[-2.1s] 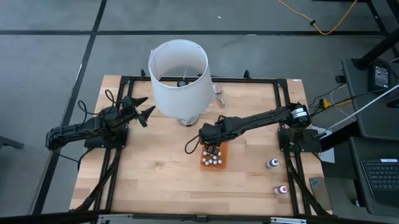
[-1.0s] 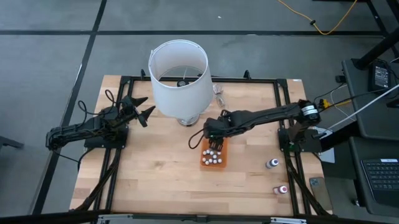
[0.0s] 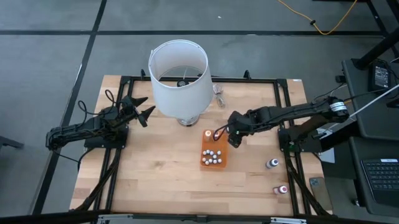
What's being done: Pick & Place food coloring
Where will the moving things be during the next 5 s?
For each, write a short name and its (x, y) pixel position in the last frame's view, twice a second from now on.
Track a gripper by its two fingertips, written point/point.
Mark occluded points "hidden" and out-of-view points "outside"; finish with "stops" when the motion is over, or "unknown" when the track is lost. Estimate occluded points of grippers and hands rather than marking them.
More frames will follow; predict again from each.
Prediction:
robot's right gripper: (231, 135)/(239, 125) (228, 134)/(236, 124) (225, 132)/(232, 122) (227, 131)/(232, 124) (229, 129)/(231, 126) (231, 128)/(234, 124) (231, 132)/(233, 127) (222, 138)/(224, 133) (220, 141)/(223, 136) (221, 139)/(223, 134) (220, 139)/(225, 130)

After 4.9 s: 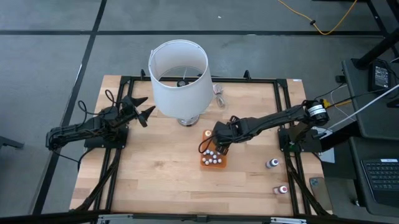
robot's right gripper: (220, 139)/(225, 131) (223, 140)/(230, 129) (234, 152)/(244, 141) (245, 157)/(256, 148) (257, 157)/(269, 150) (267, 163)/(279, 155) (267, 166)/(277, 159) (272, 167)/(276, 164) (267, 165)/(270, 161) (245, 165)/(247, 160) (225, 155)/(226, 149)

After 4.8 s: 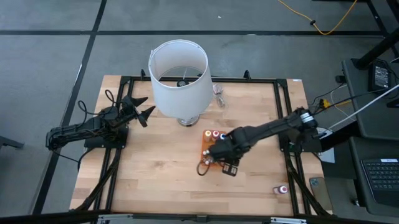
robot's right gripper: (233, 160)/(235, 155) (219, 147)/(220, 142) (213, 145)/(215, 140) (211, 146)/(213, 140) (210, 145)/(213, 134) (213, 151)/(218, 138) (237, 170)/(243, 154) (265, 183)/(267, 166) (277, 193)/(277, 175) (282, 194)/(282, 177) (283, 194)/(283, 180)

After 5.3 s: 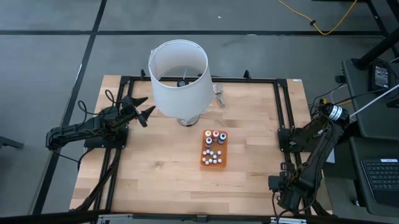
robot's right gripper: (283, 192)/(283, 183) (284, 192)/(284, 187) (276, 189)/(276, 184) (249, 176)/(250, 170) (229, 158)/(230, 153) (222, 146)/(224, 142) (219, 145)/(221, 141) (218, 145)/(219, 141) (217, 142)/(220, 133) (218, 151)/(221, 141) (221, 178)/(219, 163)

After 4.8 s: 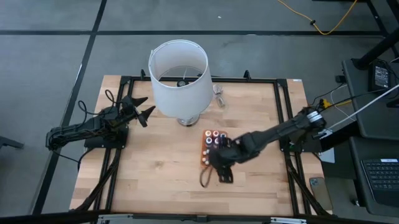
robot's right gripper: (216, 169)/(216, 156) (227, 171)/(225, 155) (234, 130)/(236, 113) (248, 100)/(257, 90) (252, 95)/(263, 88) (258, 93)/(269, 87) (256, 98)/(267, 92) stops

